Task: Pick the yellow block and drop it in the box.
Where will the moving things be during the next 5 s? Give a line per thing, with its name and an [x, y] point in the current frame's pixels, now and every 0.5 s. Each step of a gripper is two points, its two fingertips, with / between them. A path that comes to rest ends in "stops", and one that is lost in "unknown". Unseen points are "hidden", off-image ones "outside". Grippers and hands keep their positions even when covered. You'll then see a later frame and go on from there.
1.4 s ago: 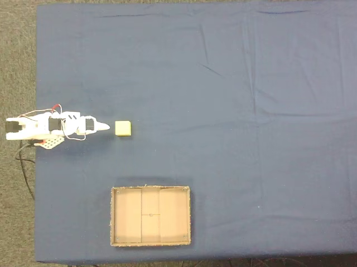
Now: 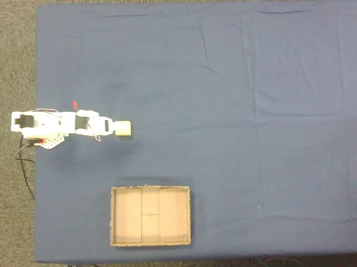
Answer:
yellow block: [123, 128] [123, 128] [124, 129] [129, 141] [143, 171] [158, 200] [169, 224] stops
gripper: [111, 129]/[92, 132] [117, 131]/[97, 135] [118, 129]/[107, 132] [127, 149]/[119, 150] [131, 211]/[123, 207] [137, 223]/[128, 220] [133, 177]/[120, 177] [106, 121]/[106, 121] [110, 129]/[110, 129] stops

